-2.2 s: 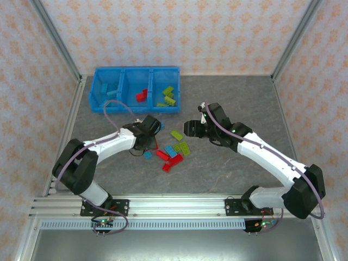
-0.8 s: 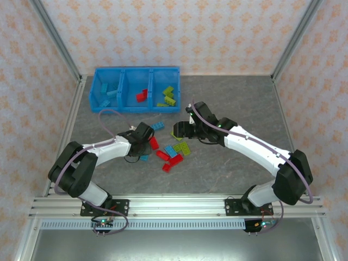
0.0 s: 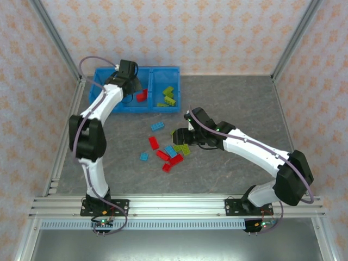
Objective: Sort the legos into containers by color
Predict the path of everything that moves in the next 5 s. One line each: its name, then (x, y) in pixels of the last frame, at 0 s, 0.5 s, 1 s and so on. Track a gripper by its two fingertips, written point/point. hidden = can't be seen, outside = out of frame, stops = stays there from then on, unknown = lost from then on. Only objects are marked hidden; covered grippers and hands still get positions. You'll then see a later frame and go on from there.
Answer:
long blue brick: (158, 126) (158, 126) hidden (158, 126) hidden hidden hidden hidden (109, 103) hidden (109, 103)
robot's left gripper: (130, 87)/(135, 85) (129, 92)/(138, 89) (115, 117)/(131, 117) (111, 129)/(130, 129) (143, 129)/(161, 126) (150, 129)/(163, 126) (138, 113)/(148, 110) (98, 86)/(106, 79) (93, 91)/(106, 79) (116, 116)/(137, 115) (119, 132)/(140, 135)
robot's right gripper: (175, 138)/(187, 138) (179, 136)/(191, 136) (155, 131)/(170, 125) (152, 130)/(167, 124) (184, 131)/(202, 129) (189, 133)/(208, 131) (183, 133)/(201, 131) (183, 133)/(201, 132) (183, 135)/(201, 134) (175, 138)/(191, 136) (177, 135)/(182, 134)

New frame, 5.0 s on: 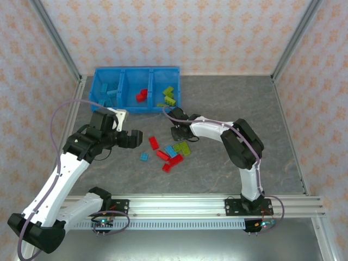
long red brick: (154, 143) (154, 143) (154, 143) (154, 143) (154, 143) (154, 143) hidden hidden (136, 103) stops
robot's left gripper: (119, 132)/(140, 135) (114, 132)/(135, 135) (113, 133)/(134, 136) (116, 135)/(136, 133) (144, 141)/(156, 139) (149, 144)/(159, 141) (146, 139)/(151, 138) (132, 87)/(137, 86) (126, 85)/(137, 82) (131, 111)/(145, 113) (123, 125)/(140, 131)
robot's right gripper: (177, 135)/(182, 134) (175, 112)/(179, 111) (161, 85)/(170, 84) (164, 94)/(177, 93) (190, 128)/(207, 126) (191, 129)/(208, 128) (189, 130)/(206, 130) (188, 130)/(204, 130) (187, 131)/(204, 132) (183, 146)/(197, 147) (183, 152)/(192, 151)

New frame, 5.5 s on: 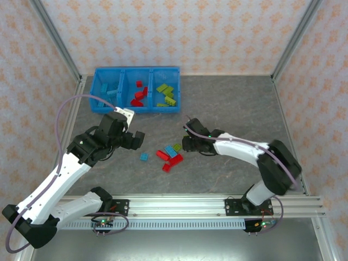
long green brick: (186, 142) hidden hidden hidden (159, 95) stops
small blue square brick: (144, 157) (144, 157) (144, 157) (144, 157) (144, 157) hidden hidden (102, 95) hidden (102, 96) (102, 96)
robot's left gripper: (118, 126)/(139, 134) (110, 127)/(133, 134) (109, 127)/(132, 133) (125, 142)/(145, 144) (140, 155)/(150, 157) (141, 153)/(147, 154) (109, 94)/(114, 91) (100, 88)/(108, 82) (114, 93)/(123, 89) (137, 133)/(148, 135) (132, 135)/(143, 138)
robot's right gripper: (186, 144)/(191, 144) (165, 100)/(170, 99) (157, 93)/(167, 92) (169, 100)/(182, 97) (183, 131)/(197, 129) (182, 135)/(196, 134) (182, 135)/(196, 134) (183, 134)/(197, 134) (182, 136)/(197, 137) (173, 147)/(187, 146) (173, 148)/(183, 147)

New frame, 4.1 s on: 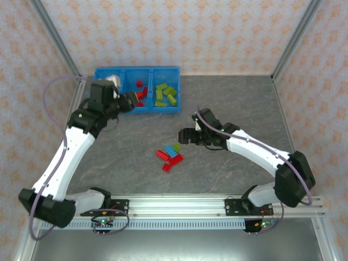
small green square brick: (177, 147) hidden hidden hidden hidden hidden (158, 104) stops
robot's left gripper: (124, 100)/(133, 97) (134, 135)/(146, 138) (131, 135)/(143, 138) (130, 136)/(141, 139) (125, 134)/(137, 137) (124, 142)/(136, 143) (136, 151)/(147, 146) (155, 160)/(165, 154) (157, 157)/(166, 152) (162, 156)/(166, 154) (130, 115)/(133, 112)
robot's right gripper: (181, 138)/(196, 139) (173, 148)/(186, 147) (172, 147)/(182, 147) (176, 144)/(180, 144) (172, 111)/(175, 111) (158, 92)/(165, 90) (173, 107)/(185, 105) (185, 132)/(199, 130) (184, 131)/(199, 129) (182, 131)/(197, 129) (179, 133)/(194, 131)

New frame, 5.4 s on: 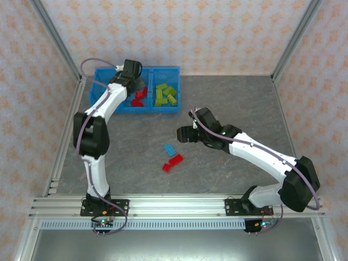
long blue brick: (170, 150) (170, 150) (170, 150) (170, 150) hidden hidden hidden hidden (113, 88) stops
robot's left gripper: (133, 85)/(136, 84) (127, 86)/(134, 83) (132, 124)/(140, 122) (159, 147)/(174, 143) (163, 151)/(175, 148) (159, 150)/(164, 149) (114, 107)/(119, 103) (102, 85)/(107, 81) (97, 96)/(106, 89) (126, 123)/(139, 123) (126, 139)/(141, 142)
robot's right gripper: (180, 133)/(195, 131) (182, 134)/(197, 131) (173, 147)/(187, 144) (184, 147)/(199, 146) (189, 147)/(205, 145) (181, 150)/(196, 148) (176, 147)/(191, 146) (177, 147)/(193, 146) (178, 147)/(194, 146) (169, 158)/(185, 154) (169, 160)/(182, 157)

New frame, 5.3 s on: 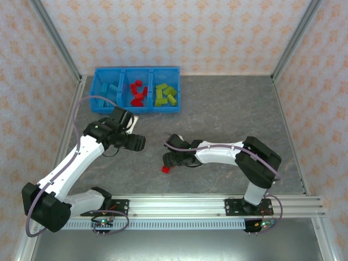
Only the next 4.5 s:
robot's left gripper: (126, 140)/(141, 144) (126, 140)/(143, 144) (134, 135)/(149, 141) (127, 133)/(143, 137) (119, 130)/(138, 134) (117, 130)/(136, 133) (130, 136)/(149, 139) (155, 165)/(171, 169) (161, 173)/(167, 174) (151, 148)/(156, 147)
robot's right gripper: (168, 161)/(183, 157) (174, 156)/(186, 153) (167, 107)/(179, 107) (155, 89)/(166, 88) (138, 86)/(148, 82) (135, 92)/(148, 85) (152, 97)/(168, 89) (194, 136)/(212, 134) (196, 145)/(213, 144) (189, 149)/(202, 151)

